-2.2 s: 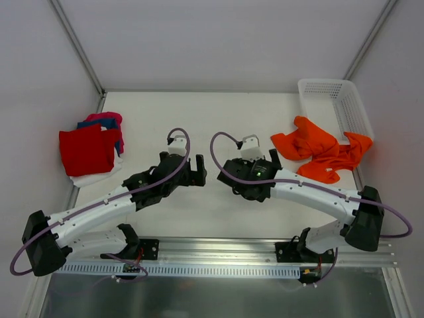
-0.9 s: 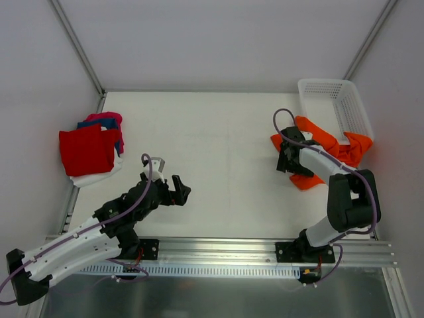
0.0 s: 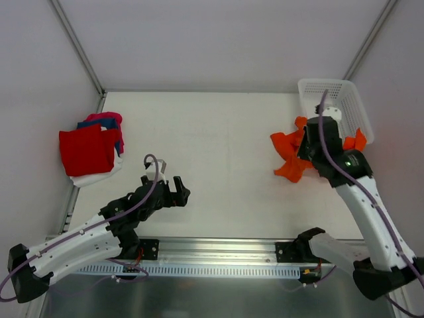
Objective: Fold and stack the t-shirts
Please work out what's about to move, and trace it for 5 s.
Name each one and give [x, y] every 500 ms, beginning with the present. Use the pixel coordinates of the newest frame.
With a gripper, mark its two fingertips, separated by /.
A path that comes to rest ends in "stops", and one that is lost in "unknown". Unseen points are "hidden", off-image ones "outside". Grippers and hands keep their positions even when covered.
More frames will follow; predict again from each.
orange t-shirt: [314, 148] [296, 175] [299, 187] [295, 184] stops
robot's left gripper: [167, 189]/[189, 191] [167, 189]/[189, 190] [167, 189]/[189, 188] [167, 191]/[189, 191] [167, 193]/[189, 192] [174, 195]/[196, 195] [176, 194]/[197, 194] [174, 197]/[195, 197] [175, 195]/[196, 196] [194, 184]/[215, 188] [196, 185]/[217, 189]
robot's right gripper: [305, 147]/[305, 147] [345, 155]/[345, 155] [347, 151]/[347, 151] [340, 150]/[340, 150] [315, 133]/[334, 137] [311, 170]/[332, 176] [304, 179]/[322, 183] [314, 180]/[326, 185] [316, 174]/[316, 174] [330, 139]/[338, 142] [312, 170]/[329, 175]

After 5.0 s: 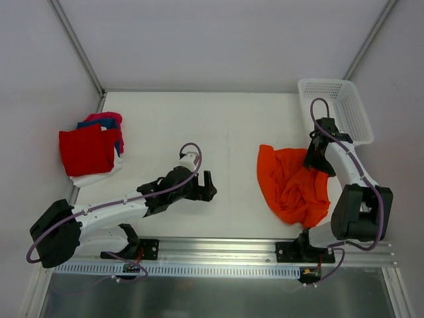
orange t-shirt: [293, 184] [293, 184] [293, 184] [293, 184] [293, 184] [293, 184] [293, 184] [294, 184] [299, 184] [309, 187] [315, 191]
robot's left gripper: [196, 186]/[216, 190] [192, 189]/[212, 193] [189, 190]/[208, 194] [187, 193]/[207, 196] [191, 195]/[210, 199] [197, 198]/[216, 202] [207, 200]/[224, 205] [207, 199]/[224, 204] [213, 188]/[231, 194] [231, 162]/[250, 170] [280, 138]/[289, 134]
robot's right gripper: [312, 170]/[328, 176] [315, 179]/[326, 182] [322, 183]/[322, 183] [325, 162]/[325, 162] [316, 165]/[328, 170] [312, 173]/[324, 177] [313, 180]/[322, 183] [320, 182]/[320, 182] [349, 143]/[349, 143] [397, 156]/[397, 156] [417, 172]/[417, 172]

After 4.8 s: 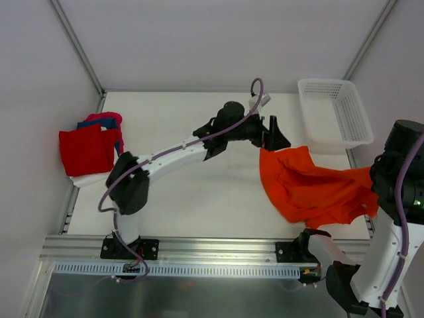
orange t-shirt: [314, 189] [315, 194] [312, 195] [311, 195] [310, 195] [310, 195] [309, 193] [300, 190] [282, 184] [262, 181] [248, 190]
robot's left gripper: [274, 137]/[289, 143] [269, 169]/[277, 159] [292, 177]/[304, 174] [279, 177]/[297, 179] [280, 165]/[298, 175] [291, 162]/[305, 179] [283, 164]/[291, 172] [281, 165]/[282, 166] [227, 160]/[228, 161] [203, 161]/[205, 161] [196, 175]/[198, 175]
robot's right gripper: [412, 165]/[412, 165] [414, 173]/[414, 173] [398, 177]/[398, 177] [396, 179]/[396, 179] [390, 180]/[390, 180] [389, 180]/[389, 180] [389, 181]/[389, 181] [382, 181]/[382, 181] [359, 178]/[359, 178] [332, 163]/[332, 163] [327, 162]/[327, 162]

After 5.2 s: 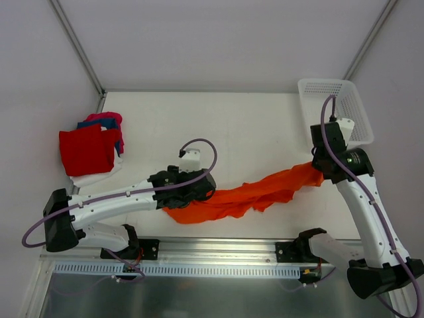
orange t-shirt: [244, 195] [236, 201] [236, 201] [235, 201] [235, 201] [234, 200] [232, 193] [234, 179] [237, 169] [244, 170] [254, 183]
robot's left gripper: [180, 186]/[200, 188] [191, 186]/[206, 188] [188, 202]/[200, 204] [190, 209]/[200, 210] [198, 209]/[198, 209] [197, 182]/[198, 182] [171, 169]/[172, 169] [148, 128]/[149, 128] [124, 119]/[125, 119] [96, 123]/[96, 124] [92, 129]/[92, 129]
robot's right gripper: [327, 163]/[327, 163] [326, 166]/[326, 166] [327, 168]/[327, 168] [327, 170]/[327, 170] [327, 172]/[327, 172] [326, 173]/[326, 173] [330, 163]/[330, 163] [344, 127]/[344, 127] [370, 113]/[370, 113] [394, 124]/[394, 124] [406, 122]/[406, 122]

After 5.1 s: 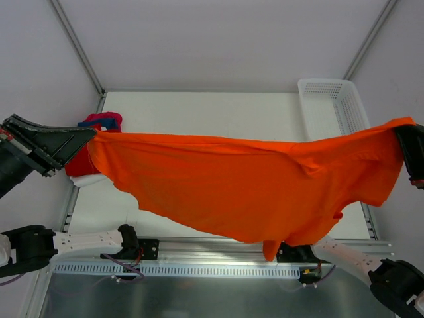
orange t-shirt: [255, 184] [238, 169] [226, 159] [224, 159] [224, 159] [224, 159] [224, 159] [223, 159] [220, 166] [220, 174] [222, 178]
robot's left gripper: [94, 128]/[95, 128] [146, 115]/[147, 115] [158, 115]/[159, 115] [157, 94]/[179, 91] [160, 104]/[185, 101] [185, 164]/[186, 164] [178, 182]/[179, 182] [177, 192]/[178, 192] [177, 197]/[178, 197] [163, 209]/[163, 209] [157, 212]/[158, 211]
robot's right gripper: [396, 117]/[396, 117] [321, 96]/[321, 96] [285, 103]/[285, 103] [264, 86]/[279, 92] [268, 96]/[283, 102] [266, 165]/[266, 165] [263, 190]/[263, 190] [255, 201]/[255, 201] [237, 212]/[237, 212] [245, 223]/[245, 223] [262, 233]/[262, 233]

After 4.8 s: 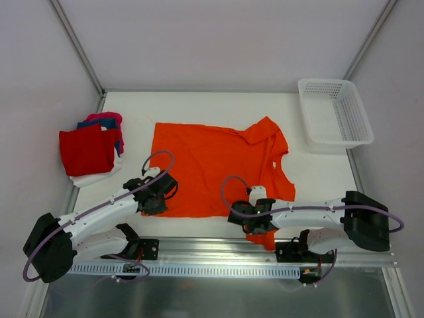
orange t-shirt: [221, 176] [223, 179] [224, 182] [224, 182] [224, 182] [224, 182] [224, 182] [225, 179] [229, 172] stops
robot's left gripper: [158, 211]/[159, 211] [154, 192]/[169, 189] [156, 146]/[181, 142] [166, 141]/[189, 136] [170, 146]/[192, 142] [169, 149]/[191, 146] [168, 148]/[190, 145] [170, 149]/[191, 145] [176, 165]/[195, 162] [192, 172]/[210, 172] [190, 172]/[208, 172]
robot's right gripper: [258, 229]/[258, 229] [248, 224]/[260, 222] [270, 164]/[295, 166] [267, 131]/[282, 135] [262, 141]/[274, 145] [263, 141]/[274, 144] [266, 141]/[266, 141] [266, 132]/[267, 132] [265, 119]/[267, 120] [263, 126]/[266, 126] [263, 131]/[266, 132]

